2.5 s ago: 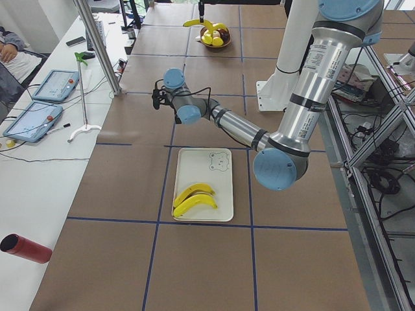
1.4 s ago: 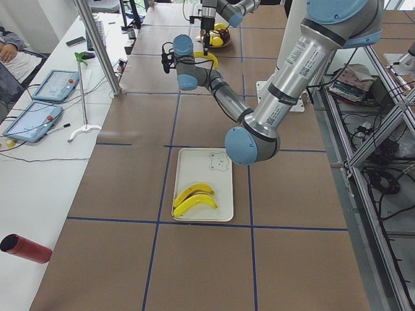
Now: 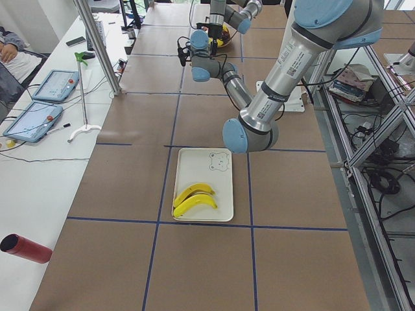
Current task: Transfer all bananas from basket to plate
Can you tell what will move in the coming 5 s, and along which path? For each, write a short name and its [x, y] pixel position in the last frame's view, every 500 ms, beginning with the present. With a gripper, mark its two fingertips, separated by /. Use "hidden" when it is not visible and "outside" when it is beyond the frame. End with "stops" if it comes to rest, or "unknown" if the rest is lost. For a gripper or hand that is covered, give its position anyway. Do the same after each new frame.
yellow banana: hidden hidden hidden [199, 79] [187, 106] [184, 131] [188, 155] [191, 179] stops
robot's left gripper: [200, 71]/[197, 57] [200, 68]/[198, 62] [199, 69]/[198, 64] [193, 83]/[191, 77] [175, 108]/[171, 103] [174, 146]/[170, 142] [180, 174]/[176, 170] [180, 187]/[176, 182] [179, 194]/[169, 181] [174, 184]/[167, 167] [175, 167]/[173, 150]
robot's right gripper: [212, 65]/[211, 65] [212, 65]/[211, 65] [211, 61]/[209, 62] [204, 58]/[204, 57] [197, 56]/[198, 52] [191, 47]/[193, 41] [190, 42]/[191, 36] [190, 42]/[191, 35] [190, 42]/[191, 35] [190, 38]/[191, 31] [202, 31]/[200, 23]

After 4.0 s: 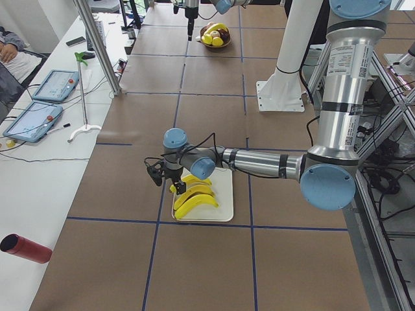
yellow banana: [216, 28] [216, 28] [216, 28] [216, 28] [216, 28] [216, 28] [216, 28] [213, 26] [209, 22] [204, 19] [203, 29]
robot's left gripper: [179, 194]/[168, 180] [174, 183]/[168, 166] [175, 167]/[173, 149] [175, 163]/[174, 145] [176, 163]/[174, 145] [176, 162]/[174, 144] [176, 163]/[174, 145] [176, 163]/[174, 145] [176, 163]/[174, 145] [176, 161]/[174, 143] [177, 149]/[176, 131]
robot's right gripper: [190, 42]/[191, 35] [191, 37]/[191, 30] [203, 30]/[201, 23] [215, 25]/[211, 18] [220, 27]/[215, 21] [220, 28]/[216, 23] [220, 29]/[216, 24] [218, 30]/[216, 27] [218, 26]/[216, 24] [210, 18]/[209, 17] [200, 24]/[199, 23]

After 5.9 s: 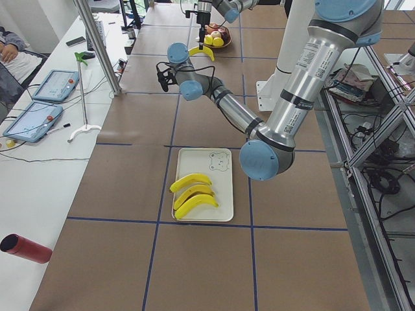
yellow banana: [202, 52] [202, 59] [201, 63] [201, 65] [202, 65] [204, 65] [204, 65] [204, 65] [204, 65] [193, 84] [185, 109]
robot's left gripper: [187, 100]/[182, 84] [193, 82]/[186, 67] [196, 76]/[188, 62] [196, 74]/[188, 60] [198, 75]/[191, 62] [200, 73]/[192, 61] [199, 72]/[192, 61] [197, 70]/[194, 64] [197, 70]/[194, 64] [190, 84]/[186, 79] [179, 110]/[175, 106]
robot's right gripper: [200, 51]/[200, 50] [202, 59]/[202, 59] [204, 62]/[204, 62] [206, 63]/[206, 63] [206, 63]/[206, 63] [207, 63]/[206, 63] [207, 64]/[206, 64] [207, 64]/[206, 64] [206, 61]/[206, 61] [200, 57]/[202, 55] [197, 50]/[200, 44]

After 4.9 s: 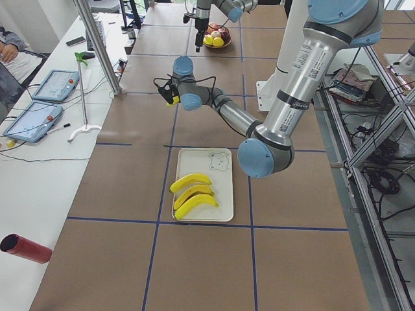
yellow banana: [184, 100] [190, 136] [193, 161] [192, 165] [192, 169] hidden hidden hidden hidden hidden hidden
robot's left gripper: [180, 103]/[176, 98] [183, 140]/[178, 135] [187, 171]/[183, 166] [185, 174]/[180, 170] [182, 176]/[177, 171] [184, 180]/[175, 166] [177, 197]/[176, 179] [175, 218]/[181, 198] [187, 222]/[192, 199] [188, 225]/[193, 201] [191, 228]/[195, 204]
robot's right gripper: [198, 53]/[200, 48] [195, 41]/[196, 33] [194, 35]/[193, 26] [194, 34]/[194, 26] [195, 34]/[194, 25] [195, 32]/[194, 23] [194, 24]/[193, 16] [199, 9]/[196, 2] outside outside [213, 0]/outside

